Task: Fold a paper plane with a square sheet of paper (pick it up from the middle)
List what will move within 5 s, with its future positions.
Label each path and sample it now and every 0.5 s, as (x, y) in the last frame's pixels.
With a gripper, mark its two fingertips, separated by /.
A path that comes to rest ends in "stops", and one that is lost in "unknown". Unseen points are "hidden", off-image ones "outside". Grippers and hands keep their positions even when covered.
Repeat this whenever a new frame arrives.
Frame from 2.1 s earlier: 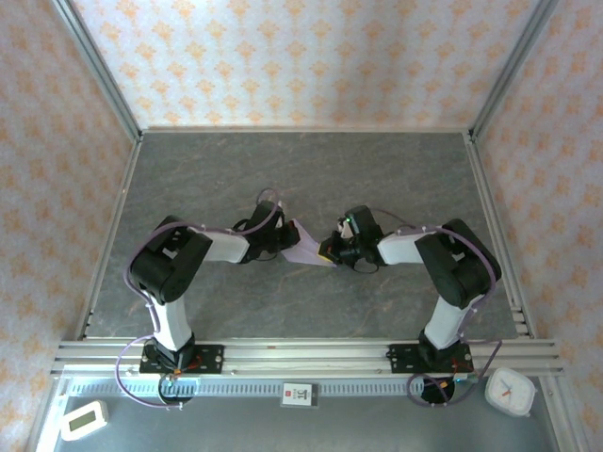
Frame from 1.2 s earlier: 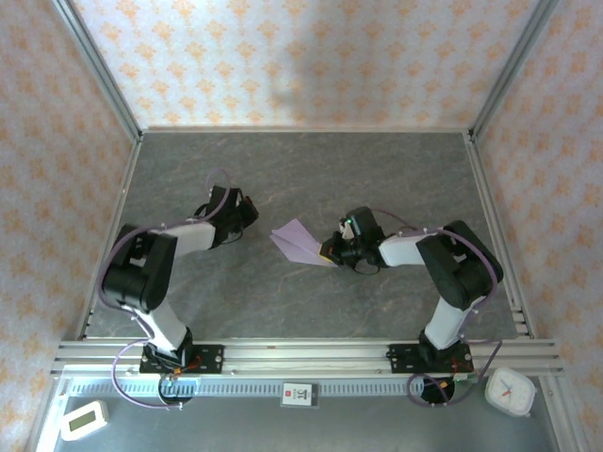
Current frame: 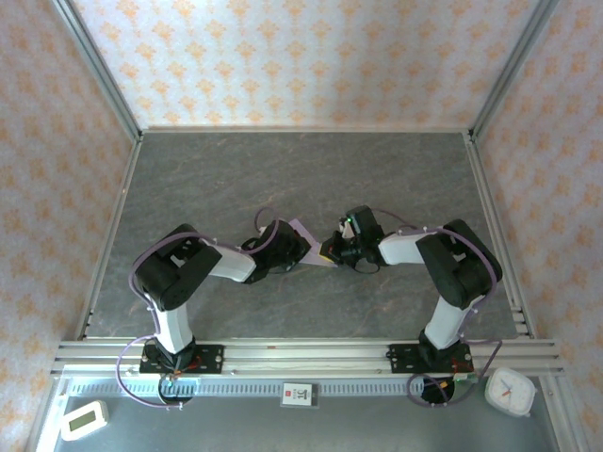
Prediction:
robot's left gripper: (308, 245)/(309, 245) (290, 238)/(291, 238) (249, 221)/(249, 221) (300, 226)/(301, 226) (296, 236)/(296, 235) (295, 235)/(296, 235) (295, 235)/(296, 235) (295, 235)/(295, 235) (294, 234)/(295, 234) (300, 227)/(301, 227) (298, 233)/(298, 233)
robot's right gripper: (322, 257)/(323, 258) (322, 258)/(323, 258) (322, 257)/(322, 257) (321, 255)/(321, 255) (320, 250)/(321, 250) (305, 249)/(305, 249) (323, 264)/(324, 264) (351, 274)/(352, 275) (336, 255)/(340, 258) (332, 260)/(339, 265) (327, 265)/(334, 271)

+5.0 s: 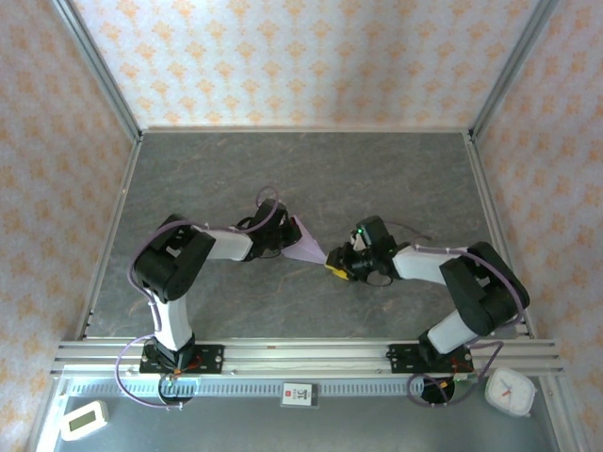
purple folded paper: (299, 242) (299, 242) (299, 242) (299, 242) (305, 235) (317, 222) hidden (363, 229) (353, 236) stops
robot's left gripper: (298, 233)/(298, 233) (297, 234)/(297, 234) (297, 234)/(297, 234) (297, 234)/(297, 234) (297, 234)/(297, 234) (270, 197)/(280, 189) (250, 212)/(264, 197) (228, 222)/(244, 202) (260, 222)/(284, 206) (334, 226)/(362, 221) (352, 247)/(379, 246)
robot's right gripper: (326, 265)/(334, 270) (321, 253)/(327, 258) (327, 261)/(334, 266) (319, 255)/(324, 259) (321, 257)/(321, 258) (339, 210)/(340, 210) (383, 182)/(384, 182) (346, 250)/(350, 247) (349, 214)/(369, 215) (384, 231)/(397, 243) (382, 232)/(392, 244)

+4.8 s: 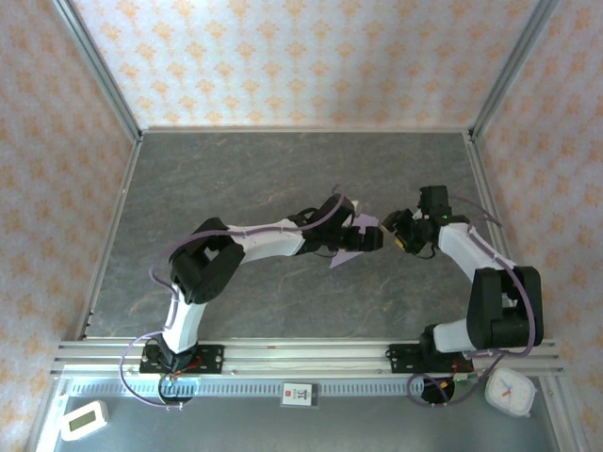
purple folded paper: (353, 236) (350, 237) (330, 244) stops
robot's left gripper: (353, 242)/(380, 241) (348, 247)/(375, 246) (325, 253)/(350, 251) (323, 246)/(348, 243) (316, 249)/(341, 246) (317, 249)/(341, 245) (316, 249)/(341, 245) (300, 235)/(328, 237) (304, 248)/(325, 260) (306, 253)/(324, 264) (312, 257)/(320, 262)
robot's right gripper: (385, 227)/(396, 239) (378, 239)/(387, 250) (358, 243)/(366, 252) (349, 246)/(356, 255) (343, 254)/(351, 262) (338, 254)/(344, 260) (338, 254)/(340, 257) (338, 254)/(338, 254) (335, 246)/(336, 246) stops

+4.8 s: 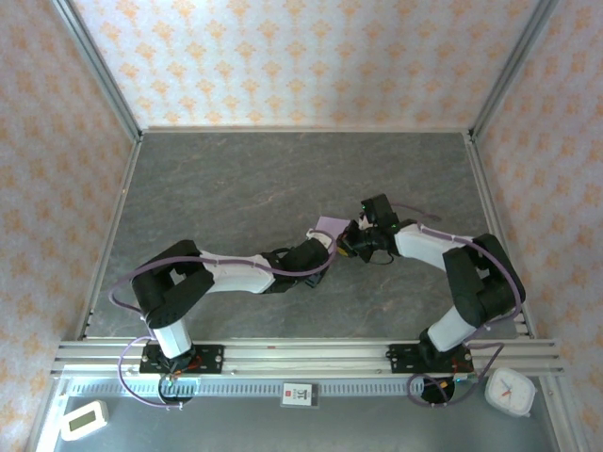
robot's left gripper: (308, 256)/(321, 265) (319, 261)/(319, 261) (316, 265)/(317, 265) (318, 268)/(319, 268) (319, 269)/(319, 269) (321, 265)/(321, 265) (320, 262)/(320, 262) (322, 266)/(322, 266) (325, 265)/(325, 265) (323, 260)/(324, 260) (329, 261)/(329, 262)
robot's right gripper: (335, 247)/(336, 247) (336, 249)/(337, 249) (344, 230)/(348, 234) (341, 214)/(344, 216) (322, 229)/(322, 229) (323, 234)/(324, 234) (324, 234)/(324, 235) (324, 234)/(324, 235) (323, 212)/(334, 217) (342, 245)/(358, 259) (335, 244)/(348, 257)

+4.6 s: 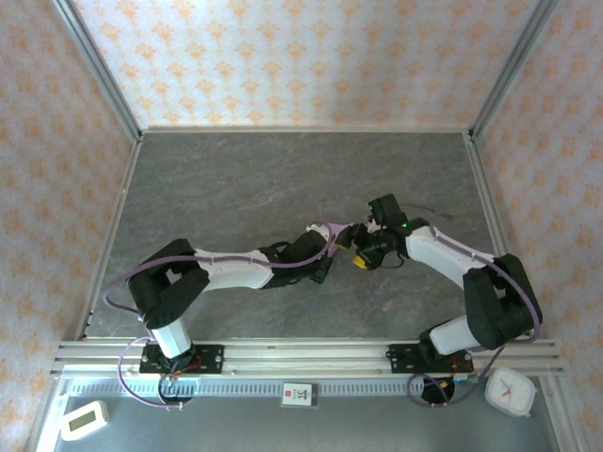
robot's left gripper: (324, 260)/(325, 260) (330, 263)/(331, 263) (330, 265)/(332, 266) (322, 264)/(335, 272) (324, 266)/(337, 276) (325, 264)/(337, 272) (326, 264)/(336, 272) (324, 270)/(331, 276) (329, 275)/(330, 275) stops
robot's right gripper: (338, 246)/(354, 260) (335, 244)/(347, 256) (343, 256)/(343, 257) (344, 262)/(345, 262) (344, 260)/(344, 260) (344, 260)/(345, 261) (345, 261)/(345, 262) (344, 260)/(344, 261) (343, 260)/(344, 261) (345, 214)/(345, 214) (335, 228)/(336, 228)

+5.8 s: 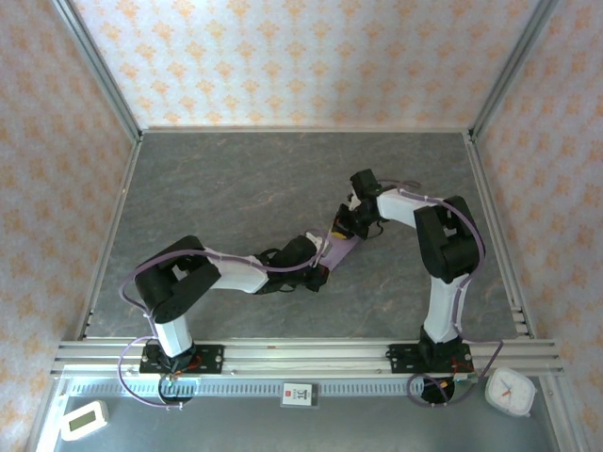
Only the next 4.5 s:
purple folded paper: (338, 250) (335, 248) (333, 247) (332, 246) (331, 245) (329, 245) (327, 246) (327, 246) (323, 245) (318, 244)
robot's right gripper: (334, 235)/(335, 235) (334, 235)/(334, 235) (332, 234)/(333, 234) (332, 233)/(332, 234) (329, 225)/(330, 225) (331, 219)/(331, 220) (329, 248)/(329, 249) (324, 253)/(324, 254) stops

